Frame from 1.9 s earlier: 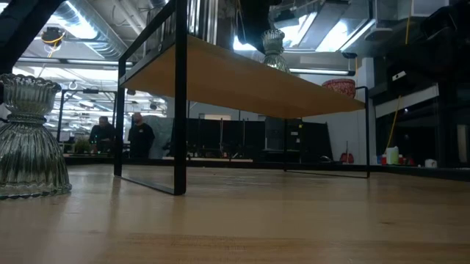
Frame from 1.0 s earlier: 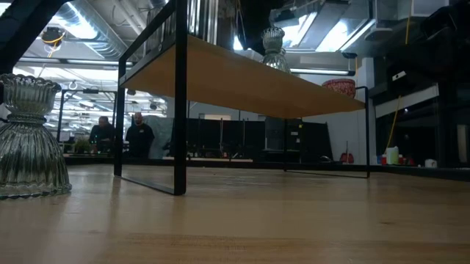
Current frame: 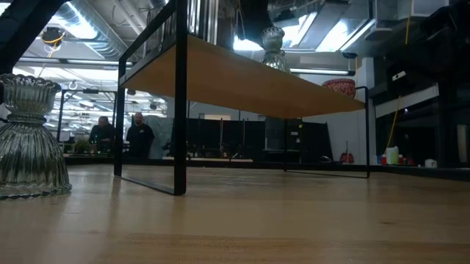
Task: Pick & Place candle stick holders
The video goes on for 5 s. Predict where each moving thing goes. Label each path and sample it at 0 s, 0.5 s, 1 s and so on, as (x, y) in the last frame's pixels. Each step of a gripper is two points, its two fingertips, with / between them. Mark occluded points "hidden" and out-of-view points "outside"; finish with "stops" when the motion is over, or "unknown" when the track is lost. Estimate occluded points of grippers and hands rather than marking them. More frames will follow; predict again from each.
robot's left gripper: (273, 49)/(274, 42) (256, 45)/(256, 38) (252, 28)/(248, 18) (259, 14)/(258, 13) (269, 7)/(269, 7) (277, 13)/(277, 13) (277, 19)/(277, 19) (274, 31)/(274, 30) (274, 32)/(274, 32) (277, 32)/(277, 32) (270, 32)/(270, 32)

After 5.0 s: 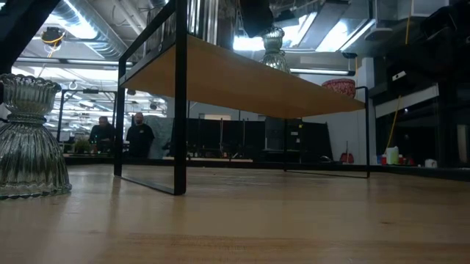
robot's left gripper: (270, 32)/(270, 32) (270, 35)/(270, 35) (277, 36)/(277, 35) (280, 35)/(280, 35) (273, 19)/(273, 19) (248, 9)/(248, 9) (237, 1)/(237, 0) (231, 1)/(231, 1) (198, 11)/(197, 11) (158, 4)/(158, 4) outside

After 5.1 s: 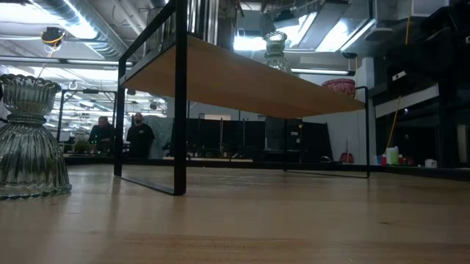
robot's left gripper: outside outside outside (8, 25)/outside outside (32, 51)/outside (53, 58)/outside (68, 74)/outside (68, 73)/outside (67, 76)/outside (67, 92)/outside

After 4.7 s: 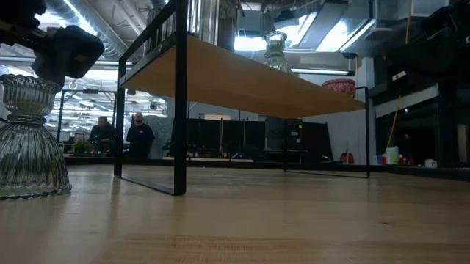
ribbed glass candlestick holder: (26, 138) (26, 138) (26, 138) (26, 138) (26, 138) (23, 135) (17, 125) (1, 79) (2, 27) (20, 9) (75, 0)
robot's left gripper: (57, 89)/outside (71, 90)/outside (72, 94)/outside (68, 111)/outside (64, 110)/outside (58, 109)/(1, 98) (57, 100)/outside (24, 47)/outside outside outside outside

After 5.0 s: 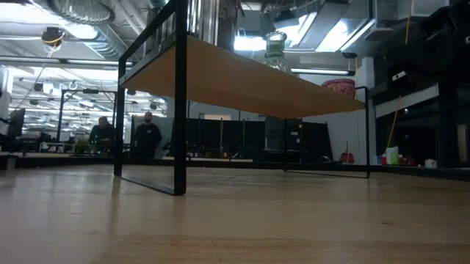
ribbed glass candlestick holder: (75, 0) hidden hidden hidden hidden hidden hidden (232, 46) (237, 56) (240, 62) (241, 63)
robot's left gripper: outside outside (147, 3)/outside (180, 16)/(176, 7) (214, 36)/(211, 29) (227, 45)/(222, 38) (239, 42)/(231, 34) (246, 48)/(240, 41) (248, 51)/(242, 44) (252, 56)/(246, 48) (252, 59)/(246, 52)

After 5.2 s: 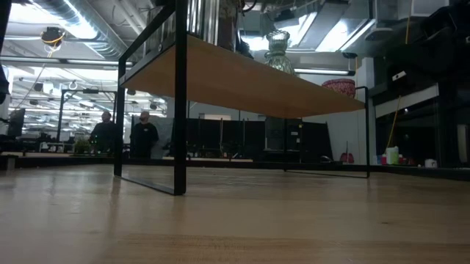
robot's left gripper: (253, 59)/(246, 51) (251, 53)/(244, 44) (235, 38)/(230, 31) (226, 60)/(223, 57) (227, 65)/(226, 64) (230, 62)/(230, 62) (234, 59)/(234, 59) (220, 56)/(220, 56) (206, 24)/(206, 24) outside outside

